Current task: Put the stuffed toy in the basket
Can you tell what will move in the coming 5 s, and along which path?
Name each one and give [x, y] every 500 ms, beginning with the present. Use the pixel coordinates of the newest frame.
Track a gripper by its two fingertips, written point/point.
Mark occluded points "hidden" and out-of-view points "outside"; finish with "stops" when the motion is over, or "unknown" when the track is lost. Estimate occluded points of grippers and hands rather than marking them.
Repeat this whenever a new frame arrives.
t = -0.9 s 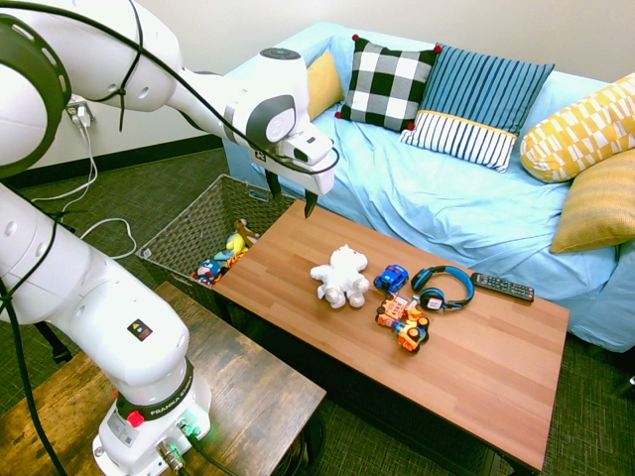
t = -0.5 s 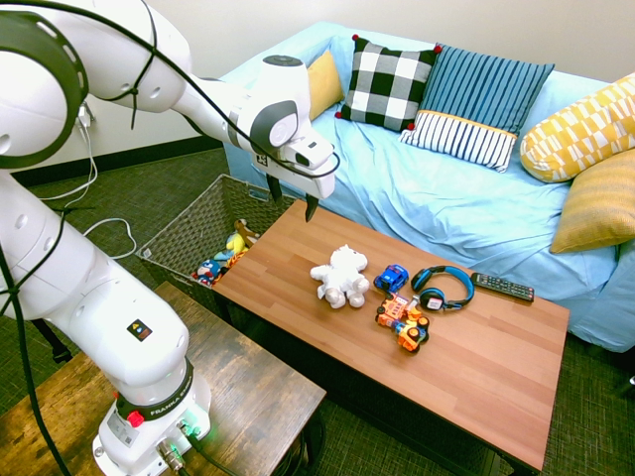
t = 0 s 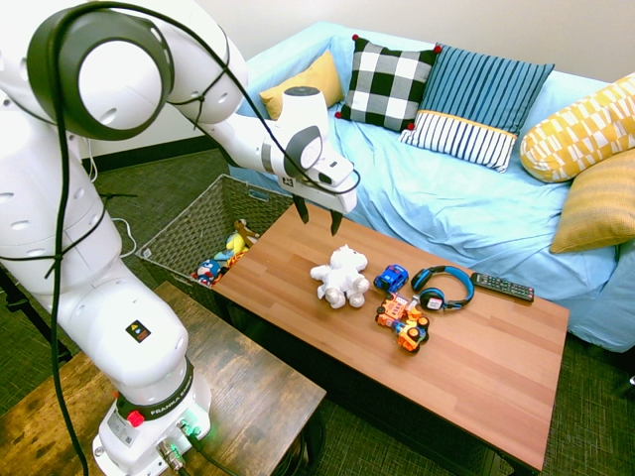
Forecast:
white stuffed animal: [341, 277] [341, 277] [341, 277] [341, 277] [336, 278] [335, 278] [315, 259] [290, 234] [265, 209] [220, 200] [202, 205]
gripper: [333, 233]/[308, 221] [358, 253]/[334, 241] [361, 262]/[338, 250] [364, 268]/[341, 257] [358, 275]/[336, 263] [354, 282]/[333, 269] [348, 280]/[334, 271] [339, 260]/[332, 257] [292, 210]/[289, 209] [235, 195]/[232, 194] [218, 203]/[215, 202]

